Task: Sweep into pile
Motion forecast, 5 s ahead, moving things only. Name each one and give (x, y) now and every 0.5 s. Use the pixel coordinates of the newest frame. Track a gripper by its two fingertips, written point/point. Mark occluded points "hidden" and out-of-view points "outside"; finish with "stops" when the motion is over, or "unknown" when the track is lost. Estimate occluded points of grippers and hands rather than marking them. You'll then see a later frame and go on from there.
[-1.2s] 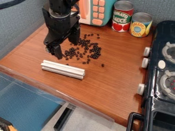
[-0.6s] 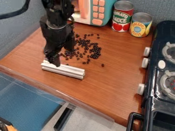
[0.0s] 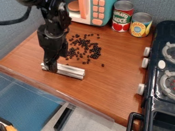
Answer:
silver metal bar: (63, 69) (63, 70) (63, 70) (65, 66) (69, 59) (72, 52) (77, 45) (80, 41) (81, 40) (85, 33) (84, 39)
black beans: (83, 49) (83, 49) (83, 49) (83, 49) (84, 48) (85, 46) (87, 43) (88, 41) stops
black robot gripper: (54, 72)/(64, 57) (56, 80)/(64, 65) (58, 76)/(64, 67) (62, 69)/(66, 63) (66, 62)/(70, 56) (70, 56)/(74, 50) (74, 49)/(78, 43) (77, 45)/(81, 39) (79, 43)/(83, 37) (82, 36)/(85, 30) (81, 43)/(84, 36)

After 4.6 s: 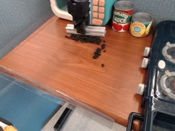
silver metal bar: (86, 31) (84, 41) (86, 51) (88, 65) (89, 69) (91, 65) (94, 56) (94, 49) (92, 42) (86, 39) (85, 28)
black beans: (89, 41) (89, 41) (89, 41) (89, 41) (89, 41) (89, 40) (89, 40) (88, 39) (88, 37) stops
black robot gripper: (82, 34)/(85, 28) (80, 45)/(84, 38) (83, 56)/(86, 48) (86, 70)/(87, 63) (87, 74)/(87, 66) (90, 69)/(89, 62) (93, 60)/(93, 53) (92, 53)/(92, 46) (91, 46)/(90, 39) (84, 43)/(84, 37) (83, 32)/(83, 25)

